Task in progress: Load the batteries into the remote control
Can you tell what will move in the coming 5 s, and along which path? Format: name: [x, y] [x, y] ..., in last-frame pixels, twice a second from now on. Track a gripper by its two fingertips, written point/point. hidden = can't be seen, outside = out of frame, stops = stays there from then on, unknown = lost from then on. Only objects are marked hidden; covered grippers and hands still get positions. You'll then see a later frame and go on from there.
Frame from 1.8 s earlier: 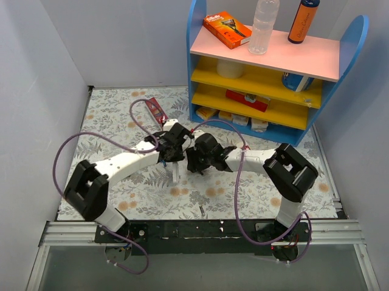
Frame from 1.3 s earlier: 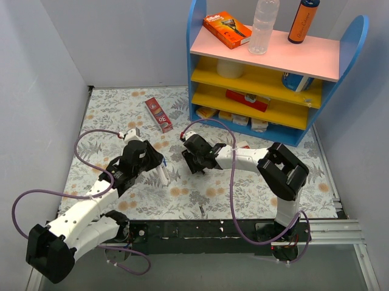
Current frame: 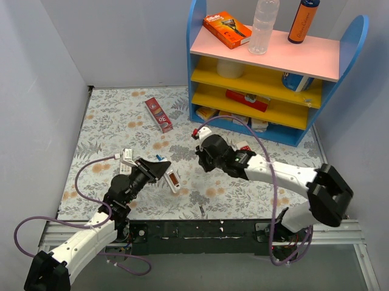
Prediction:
white remote control: [170, 176] [171, 170] [170, 170] [169, 169] stops
robot's left gripper: [167, 162]/[169, 161] [166, 155]/[168, 155] [165, 155]/[167, 155] [164, 154]/[166, 154] [163, 154]/[165, 154] [163, 153]/[165, 153] [163, 152]/[165, 152] [162, 151]/[165, 151] [163, 152]/[165, 152] stops
robot's right gripper: [200, 162]/[200, 162] [183, 160]/[183, 160] [172, 161]/[172, 161] [172, 165]/[172, 165] [170, 166]/[170, 166] [170, 166]/[170, 166] [170, 165]/[170, 164] [169, 164]/[169, 163] [168, 166]/[170, 163] [168, 167]/[171, 163] [170, 167]/[179, 157]

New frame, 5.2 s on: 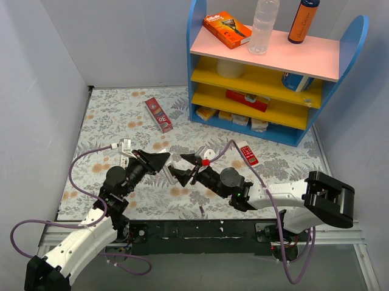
robot's left gripper: [166, 152]/[169, 152] [169, 151]/[172, 151] [173, 153]/[176, 154] [175, 155]/[178, 156] [176, 155]/[178, 156] [175, 155]/[178, 156] [172, 154]/[175, 155] [171, 157]/[173, 157] [168, 155]/[171, 155] stops
robot's right gripper: [169, 168]/[180, 155] [171, 174]/[178, 155] [181, 174]/[181, 165] [177, 171]/[177, 167] [176, 173]/[176, 170] [174, 171]/[174, 170] [172, 169]/[172, 169] [172, 171]/[172, 171] [173, 174]/[173, 174] [178, 173]/[178, 170] [180, 175]/[188, 165]

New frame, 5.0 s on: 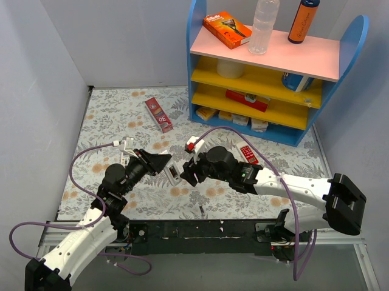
robot's left gripper: [167, 154]/[170, 154] [168, 154]/[170, 154] [168, 154]/[170, 154] [167, 154]/[170, 154] [162, 155]/[165, 154] [158, 154]/[161, 153] [157, 154]/[159, 152] [157, 156]/[160, 154] [161, 161]/[163, 160] [166, 158]/[167, 157] [168, 157]/[169, 156]
robot's right gripper: [180, 175]/[188, 165] [174, 171]/[182, 161] [171, 173]/[179, 164] [172, 171]/[176, 167] [187, 181]/[195, 172] [205, 214]/[211, 209] [201, 216]/[206, 212] [204, 214]/[205, 213] [204, 208]/[204, 208] [185, 182]/[185, 182] [181, 178]/[181, 178]

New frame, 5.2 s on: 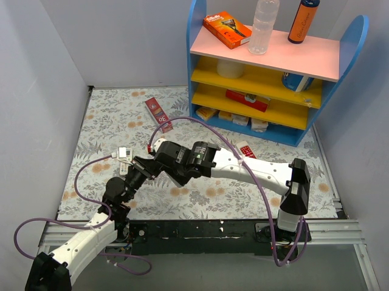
robot's right gripper: [180, 177]/[180, 177] [179, 176]/[180, 175] [177, 177]/[180, 173] [173, 176]/[177, 171] [191, 168]/[191, 167] [190, 180]/[190, 180] [183, 180]/[183, 180] [182, 180]/[182, 180] [185, 179]/[185, 177] [186, 179]/[187, 175] [185, 184]/[184, 179]

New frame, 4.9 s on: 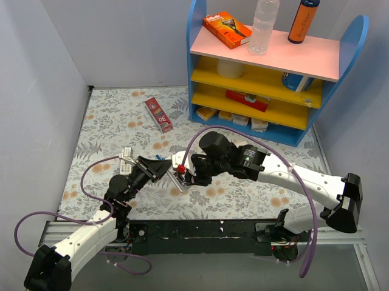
white battery cover: hidden hidden hidden hidden hidden hidden hidden [207, 163] [208, 163] [210, 165] [211, 174]
robot's left gripper: [173, 161]/[173, 160] [173, 162]/[173, 160] [173, 162]/[173, 160] [173, 163]/[173, 161] [171, 163]/[172, 162] [170, 167]/[171, 165] [166, 168]/[168, 166] [165, 168]/[167, 166] [166, 168]/[168, 166] stops
robot's right gripper: [185, 185]/[185, 178] [183, 186]/[183, 182] [182, 186]/[182, 184] [180, 184]/[180, 183] [178, 185]/[178, 184] [178, 187]/[178, 184] [188, 171]/[191, 163] [207, 164]/[216, 160] [210, 165]/[215, 163] [212, 165]/[212, 165] [216, 168]/[216, 168]

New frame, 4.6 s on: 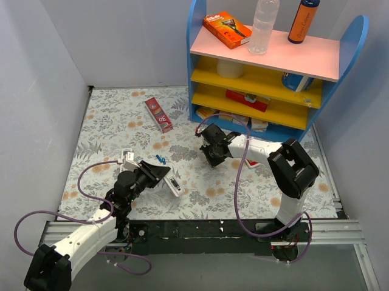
white battery cover: [210, 165] [211, 175] [210, 178] [213, 185] stops
robot's left gripper: [167, 169]/[169, 167] [168, 170]/[170, 168] [168, 168]/[170, 166] [168, 169]/[170, 167] [168, 170]/[170, 168] [173, 175]/[176, 173] [178, 172]/[180, 170] [177, 172]/[179, 170] [169, 175]/[175, 168] [159, 179]/[170, 165] [153, 181]/[165, 168]
robot's right gripper: [211, 165]/[211, 165] [216, 166]/[216, 166] [215, 171]/[215, 171] [213, 175]/[217, 172] [210, 172]/[216, 167] [215, 182]/[219, 178] [213, 180]/[216, 177] [209, 175]/[213, 171] [210, 176]/[213, 172] [210, 177]/[212, 173] [212, 177]/[212, 176]

